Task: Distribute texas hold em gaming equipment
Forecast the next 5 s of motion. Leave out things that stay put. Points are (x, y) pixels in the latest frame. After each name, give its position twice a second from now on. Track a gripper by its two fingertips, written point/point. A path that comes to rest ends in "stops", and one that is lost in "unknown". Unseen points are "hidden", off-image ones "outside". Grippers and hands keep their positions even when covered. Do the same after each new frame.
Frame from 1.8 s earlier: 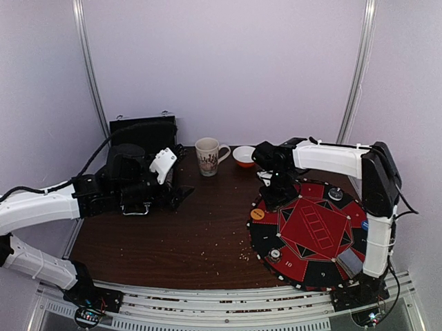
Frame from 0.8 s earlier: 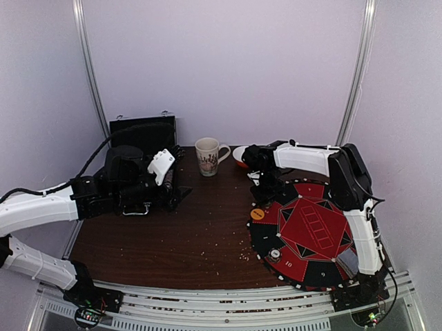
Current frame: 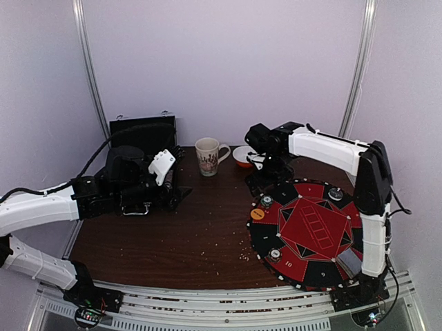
dark poker chip stack: (274, 255) (274, 255) (274, 255) hidden (300, 237) (312, 232) (334, 223) (355, 216) (366, 214) stops
left gripper: (193, 189)/(180, 186) (194, 191)/(181, 188) (194, 192)/(182, 189) (194, 192)/(181, 189) (191, 192)/(179, 190) (188, 190)/(176, 188) (185, 186)/(173, 184) (182, 182)/(170, 181) stops
right gripper: (253, 194)/(271, 188) (262, 242)/(278, 236) (268, 262)/(280, 254) (268, 262)/(279, 255) (284, 250)/(293, 244) (308, 235)/(318, 231) (329, 225)/(340, 223) (350, 216)/(361, 216) (361, 214)/(372, 214) stops

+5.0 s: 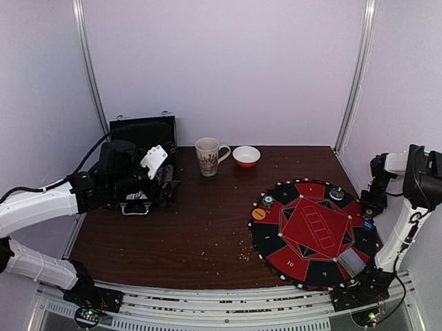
right gripper: (363, 214)/(374, 214) (359, 212)/(375, 214) (356, 209)/(376, 215) (347, 217)/(369, 220) (342, 238)/(357, 235) (343, 257)/(354, 250) (340, 259)/(351, 251) (338, 259)/(347, 251) (332, 240)/(342, 233) (329, 204)/(341, 199) (335, 201)/(357, 206)

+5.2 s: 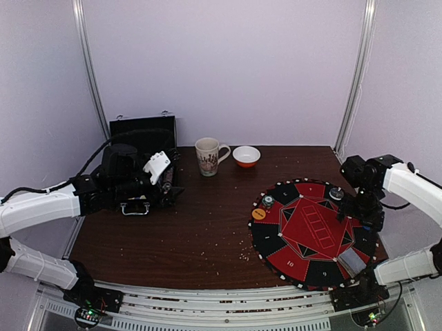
right gripper: (339, 221)/(367, 232) (340, 239)/(369, 256) (336, 245)/(368, 262) (336, 247)/(366, 264) (336, 247)/(363, 263) (336, 244)/(366, 261) (338, 240)/(368, 255) (338, 250)/(366, 264) (338, 250)/(364, 265) (338, 249)/(364, 265) (330, 247)/(356, 265)

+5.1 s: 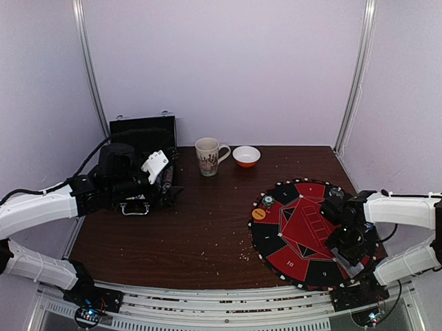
right gripper: (329, 247)/(355, 265) (330, 243)/(354, 261) (326, 236)/(345, 250) (321, 229)/(335, 238) (323, 233)/(336, 242) (329, 238)/(341, 247) (333, 243)/(348, 253) (334, 248)/(357, 260) (336, 252)/(363, 266) stops

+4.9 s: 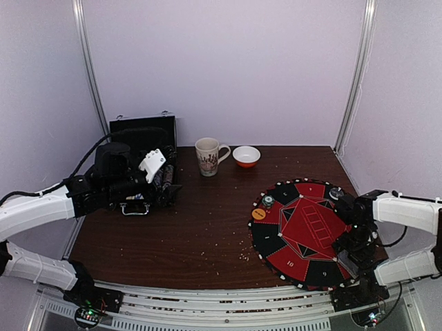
right gripper: (336, 252)/(361, 268) (334, 245)/(363, 261) (326, 221)/(359, 235) (314, 200)/(338, 205) (328, 252)/(337, 247) (333, 259)/(341, 251) (339, 265)/(345, 254) stops

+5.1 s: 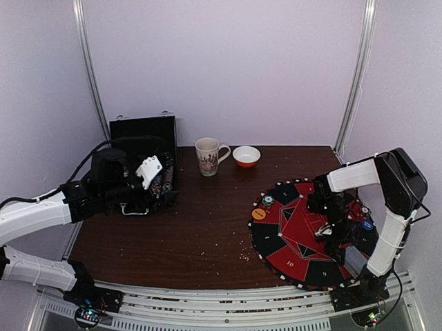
left gripper: (179, 192)/(167, 190) (179, 192)/(167, 190) (179, 192)/(167, 190) (179, 193)/(167, 190) (179, 193)/(167, 191) (179, 193)/(167, 191) (181, 194)/(169, 192) (214, 197)/(201, 193) (253, 208)/(240, 201) stops
right gripper: (340, 264)/(345, 252) (342, 264)/(347, 252) (342, 263)/(349, 251) (340, 252)/(348, 241) (334, 233)/(344, 223) (329, 214)/(340, 206) (333, 181)/(346, 178) (344, 198)/(367, 208) (351, 231)/(373, 254) (348, 237)/(371, 258) (344, 244)/(370, 261)

